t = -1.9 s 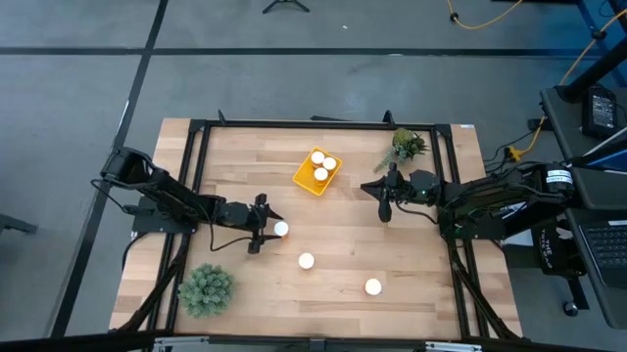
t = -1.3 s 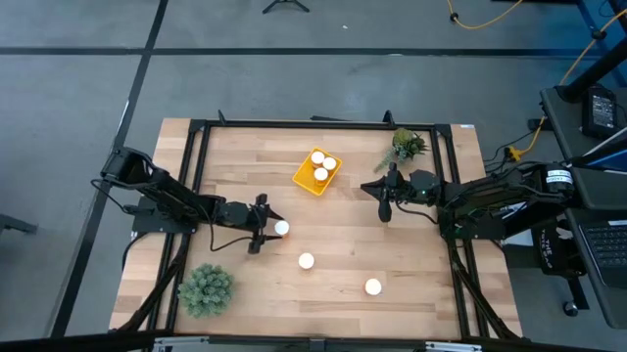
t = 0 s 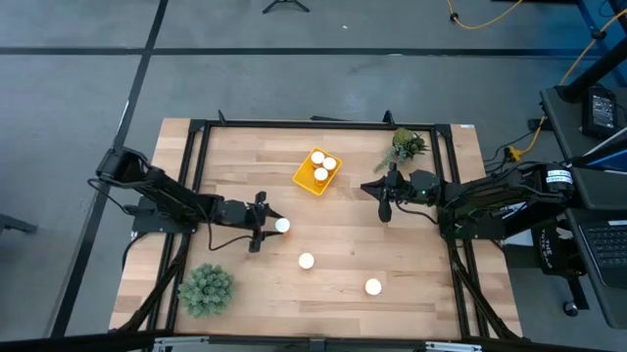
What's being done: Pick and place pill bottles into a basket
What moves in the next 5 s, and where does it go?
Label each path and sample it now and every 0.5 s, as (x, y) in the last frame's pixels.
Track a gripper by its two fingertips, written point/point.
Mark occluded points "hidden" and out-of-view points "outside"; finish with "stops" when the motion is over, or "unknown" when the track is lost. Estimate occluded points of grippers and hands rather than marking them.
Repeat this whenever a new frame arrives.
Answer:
white-capped orange pill bottle: (283, 228) (283, 226) (289, 209) (293, 187) (299, 167) (308, 164) stops
robot's left gripper: (285, 219)/(284, 232) (285, 217)/(284, 231) (288, 205)/(287, 219) (295, 177)/(294, 192) (297, 157)/(297, 171) (310, 155)/(311, 167) (310, 157)/(311, 169) (310, 155)/(310, 168) (308, 157)/(309, 169) stops

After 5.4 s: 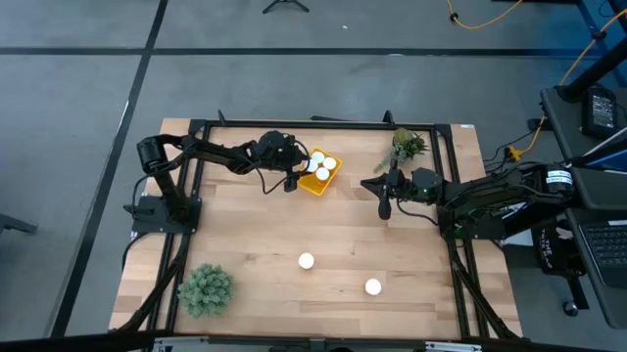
robot's left gripper: (311, 161)/(312, 173) (311, 160)/(312, 172) (311, 160)/(312, 172) (311, 160)/(312, 172) (311, 159)/(312, 173) (311, 158)/(312, 172) (312, 153)/(314, 168) (304, 159)/(304, 175) (288, 189)/(286, 204) (285, 199)/(284, 212) (285, 197)/(284, 206)
robot's right gripper: (360, 184)/(361, 182) (360, 184)/(361, 182) (360, 184)/(361, 182) (360, 184)/(361, 182) (360, 184)/(361, 182) (360, 184)/(361, 182) (360, 184)/(361, 182) (360, 184)/(361, 182) (360, 186)/(361, 184) (360, 186)/(361, 184) (356, 199)/(356, 198)

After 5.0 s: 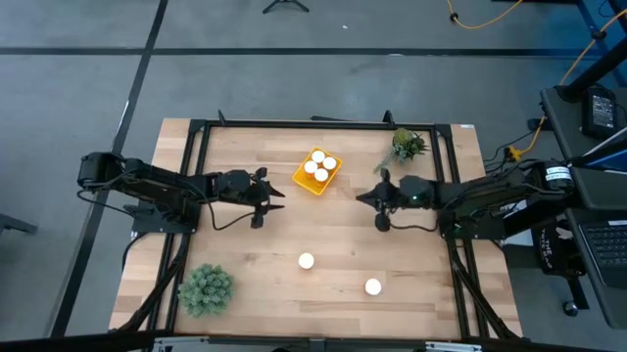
robot's right gripper: (356, 199)/(356, 198) (356, 215)/(356, 215) (373, 245)/(373, 245) (386, 271)/(386, 271) (386, 304)/(386, 304) (388, 303)/(389, 300) (386, 304)/(394, 291) (379, 302)/(389, 284) (371, 295)/(381, 278) (365, 294)/(374, 278) (365, 293)/(374, 277)

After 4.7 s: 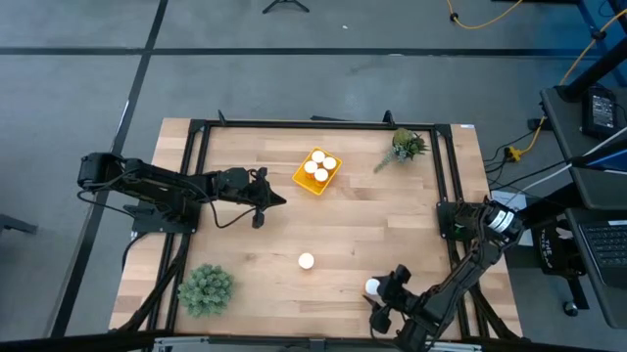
white-capped orange pill bottle: (372, 287) (372, 287) (372, 287) (374, 284) (363, 264) (348, 237) (339, 209) (331, 193) (317, 182) stops
robot's right gripper: (364, 294)/(373, 277) (366, 291)/(374, 278) (367, 292)/(374, 279) (367, 290)/(374, 276) (356, 268)/(363, 254) (344, 244)/(350, 230) (336, 210)/(339, 196) (326, 199)/(328, 186) (313, 188)/(316, 174) stops

